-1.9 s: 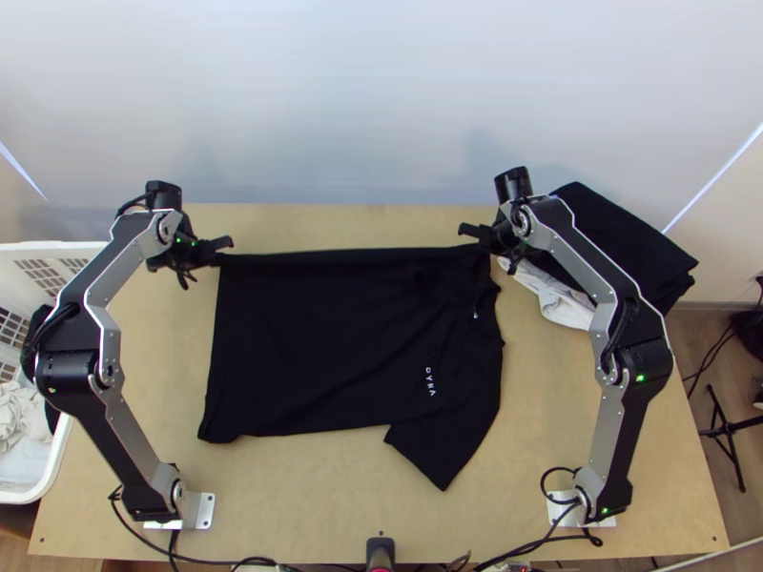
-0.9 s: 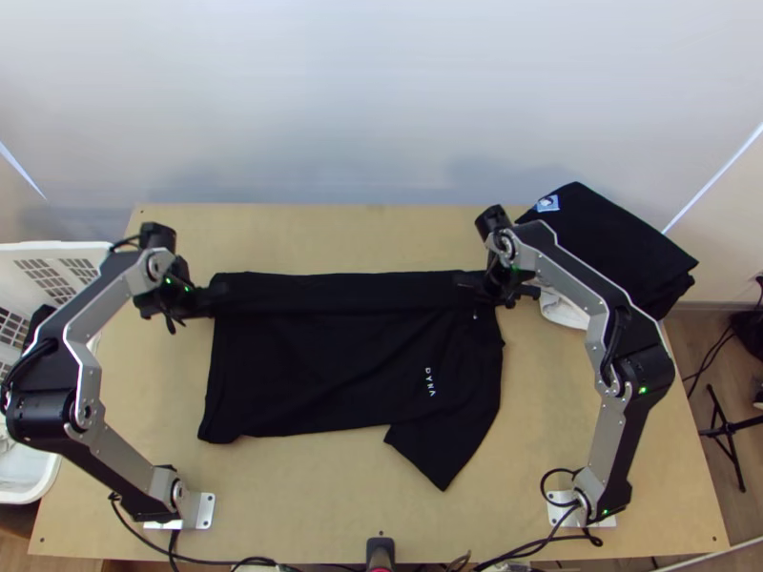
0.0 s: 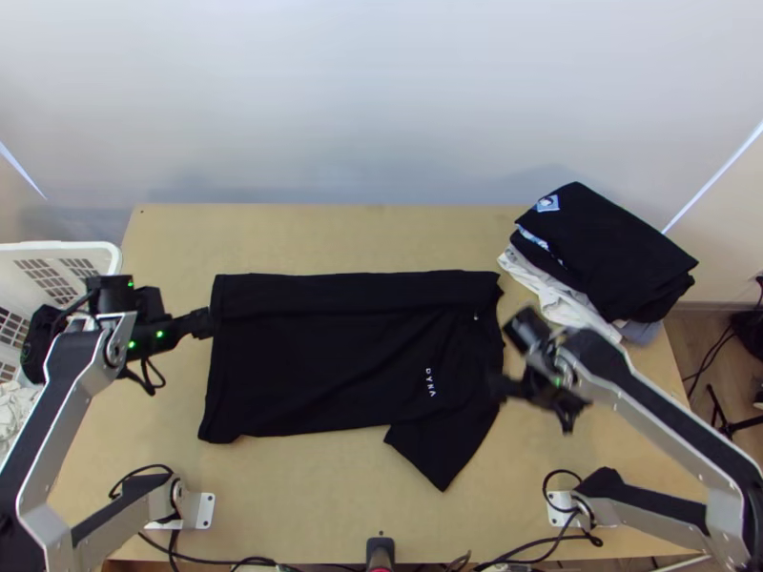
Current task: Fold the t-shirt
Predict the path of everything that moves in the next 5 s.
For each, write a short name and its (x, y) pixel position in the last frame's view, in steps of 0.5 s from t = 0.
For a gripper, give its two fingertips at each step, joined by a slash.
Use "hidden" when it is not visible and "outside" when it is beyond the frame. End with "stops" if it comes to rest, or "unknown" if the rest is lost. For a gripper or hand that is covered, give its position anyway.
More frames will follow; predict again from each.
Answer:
black t-shirt: (360, 357) (360, 357) (360, 357) (360, 357) (360, 357) (360, 357) (360, 357) (360, 356) (359, 353) (359, 347) (355, 335)
robot's left gripper: (183, 332)/(219, 322) (167, 343)/(205, 329) (158, 347)/(196, 332) (171, 406)/(207, 420) (188, 423)/(214, 447) (202, 426)/(204, 428) (202, 413)/(202, 413) (198, 399)/(198, 399) (191, 407)/(191, 407) (193, 371)/(193, 371) (192, 342)/(192, 342)
robot's right gripper: (497, 402)/(543, 409) (480, 421)/(510, 424) (475, 425)/(486, 425) (479, 421)/(479, 421) (482, 413)/(482, 413) (481, 408)/(481, 408) (481, 404)/(481, 404) (482, 401)/(482, 401) (494, 400)/(494, 400) (489, 377)/(489, 377) (488, 344)/(488, 344)

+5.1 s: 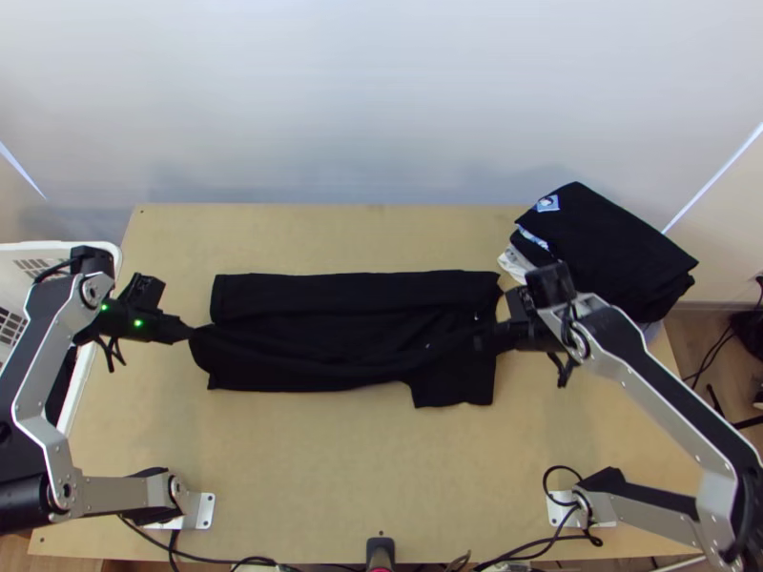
black t-shirt: (354, 333) (353, 322) (353, 312) (356, 309) (356, 309) (356, 309) (356, 309) (356, 309) (331, 306) (299, 300) (304, 298)
robot's left gripper: (193, 337)/(193, 337) (201, 299)/(201, 299) (206, 275)/(206, 275) (207, 276)/(219, 275) (189, 281)/(216, 271) (177, 309)/(200, 294) (203, 319)/(226, 308) (236, 320)/(260, 314) (218, 300)/(219, 300) (164, 283)/(165, 282) (262, 266)/(264, 265)
robot's right gripper: (487, 336)/(487, 336) (479, 300)/(479, 300) (480, 275)/(480, 275) (471, 266)/(492, 266) (483, 256)/(529, 262) (500, 268)/(545, 279) (507, 259)/(552, 271) (515, 251)/(560, 264) (529, 245)/(574, 260) (531, 256)/(575, 272) (559, 268)/(601, 287)

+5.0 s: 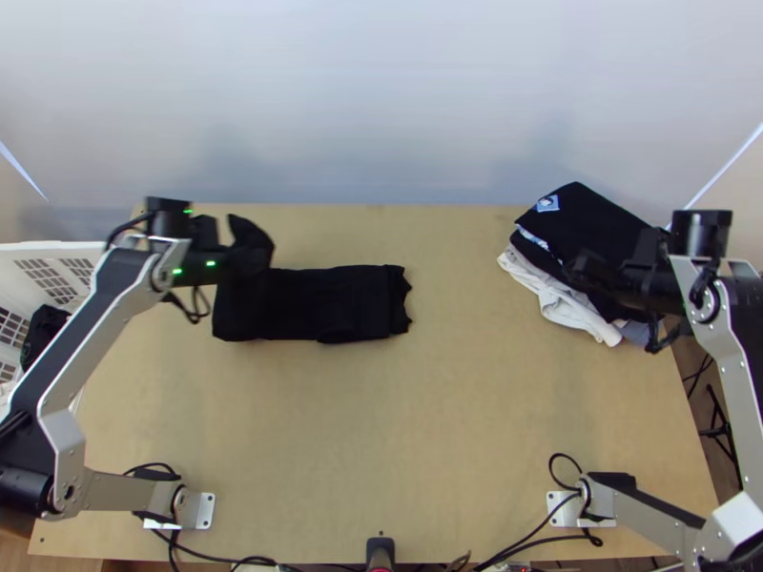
black t-shirt: (304, 298) (324, 297) (337, 298) (343, 300) (343, 300) (343, 300) (343, 299) (393, 249) (456, 187) (539, 145) (585, 157)
robot's left gripper: (262, 266)/(264, 265) (332, 279)/(333, 279) (373, 279)/(401, 281) (354, 239)/(388, 241) (245, 225)/(282, 225) (189, 227)/(230, 224) (171, 231)/(214, 227) (140, 233)/(185, 229) (143, 233)/(186, 228) (159, 230)/(200, 225) (167, 228)/(208, 223)
robot's right gripper: (559, 268)/(601, 287) (573, 288)/(614, 309) (569, 298)/(610, 318) (502, 304)/(540, 317) (422, 289)/(450, 305) (398, 289)/(423, 304) (368, 297)/(395, 309) (356, 277)/(362, 279) (422, 186)/(423, 188) (553, 118)/(553, 120) (600, 132)/(601, 134)

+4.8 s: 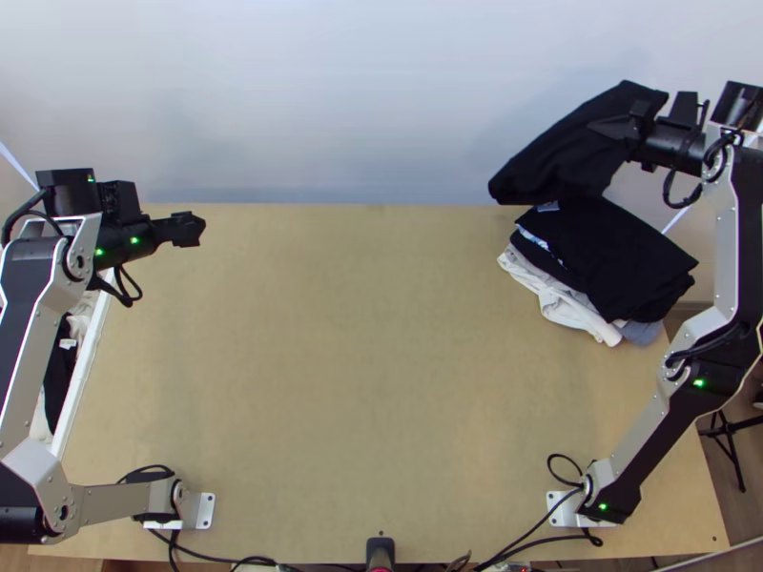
black t-shirt: (576, 147) (598, 173) (605, 213) (609, 237) stops
robot's left gripper: (166, 229)/(207, 224) (170, 227)/(211, 222) (178, 223)/(219, 219) (183, 221)/(223, 217) (179, 215)/(219, 210) (156, 218)/(198, 211) (110, 205)/(157, 194) (41, 242)/(100, 226) (75, 315)/(132, 308) (131, 340)/(179, 335) (141, 347)/(188, 343)
robot's right gripper: (588, 123)/(588, 125) (613, 155)/(614, 157) (634, 234)/(635, 236) (688, 261)/(734, 274) (694, 186)/(756, 192) (619, 225)/(665, 232) (648, 159)/(705, 169) (664, 203)/(729, 209) (586, 326)/(646, 313) (536, 347)/(582, 336) (535, 349)/(580, 342)

